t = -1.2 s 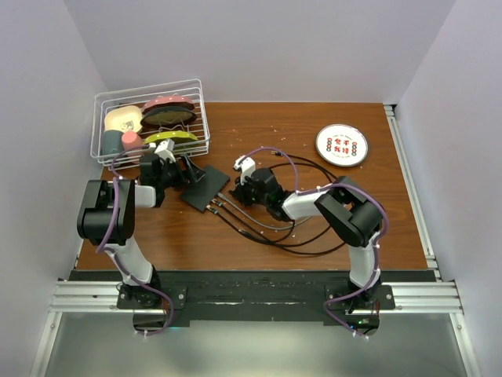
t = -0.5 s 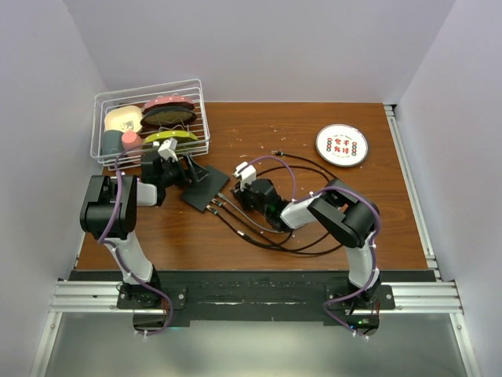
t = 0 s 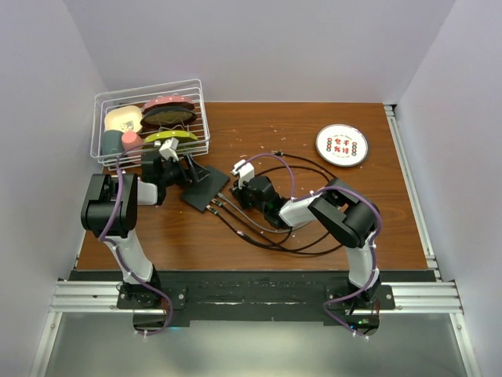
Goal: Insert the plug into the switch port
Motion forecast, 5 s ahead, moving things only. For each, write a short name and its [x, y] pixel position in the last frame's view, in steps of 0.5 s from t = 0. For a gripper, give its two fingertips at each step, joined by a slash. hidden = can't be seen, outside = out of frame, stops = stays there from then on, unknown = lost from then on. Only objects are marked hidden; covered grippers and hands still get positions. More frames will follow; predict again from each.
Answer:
robot's left gripper: [195, 173]/[208, 171] [198, 173]/[209, 171] [199, 173]/[209, 171] [199, 173]/[209, 171] [199, 173]/[208, 171] [203, 173]/[209, 172] [209, 173]/[214, 173] stops

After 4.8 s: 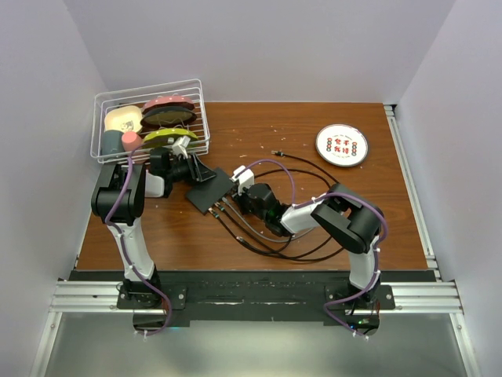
robot's left gripper: [211, 173]/[215, 173] [211, 171]/[216, 171] [214, 170]/[218, 170] [217, 171]/[221, 171] [217, 171]/[222, 171] [217, 171]/[223, 172] [218, 169]/[223, 170] [216, 169]/[223, 170] [211, 175]/[223, 176] [195, 173]/[214, 173] [171, 156]/[196, 156]
robot's right gripper: [233, 197]/[233, 196] [233, 196]/[233, 196] [233, 195]/[234, 195] [233, 194]/[233, 194] [233, 194]/[233, 193] [234, 192]/[234, 192] [234, 191]/[235, 190] [235, 191]/[236, 191] [235, 193]/[240, 191] [236, 189]/[252, 183] [237, 174]/[260, 165]

